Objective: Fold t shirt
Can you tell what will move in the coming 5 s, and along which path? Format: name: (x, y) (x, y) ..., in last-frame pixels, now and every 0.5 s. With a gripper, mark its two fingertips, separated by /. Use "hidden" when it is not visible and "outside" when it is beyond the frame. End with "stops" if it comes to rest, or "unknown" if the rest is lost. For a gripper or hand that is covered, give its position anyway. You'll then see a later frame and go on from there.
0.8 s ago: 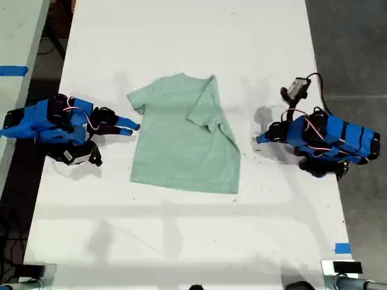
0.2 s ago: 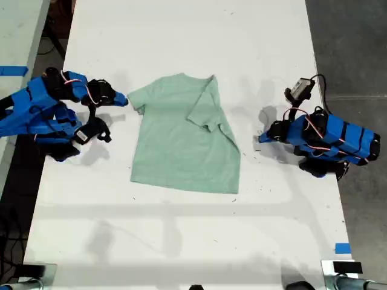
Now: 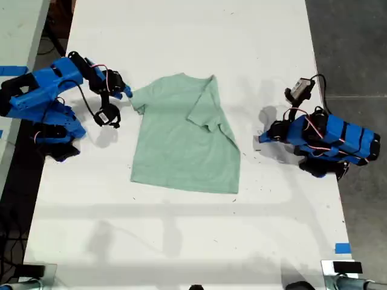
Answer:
robot's left gripper: (127, 94)/(131, 93) (133, 92)/(143, 92) (146, 88)/(147, 87) (182, 101)/(183, 101) (185, 104)/(193, 104) (144, 61)/(144, 61) (130, 102)/(130, 101) (133, 117)/(133, 117) stops

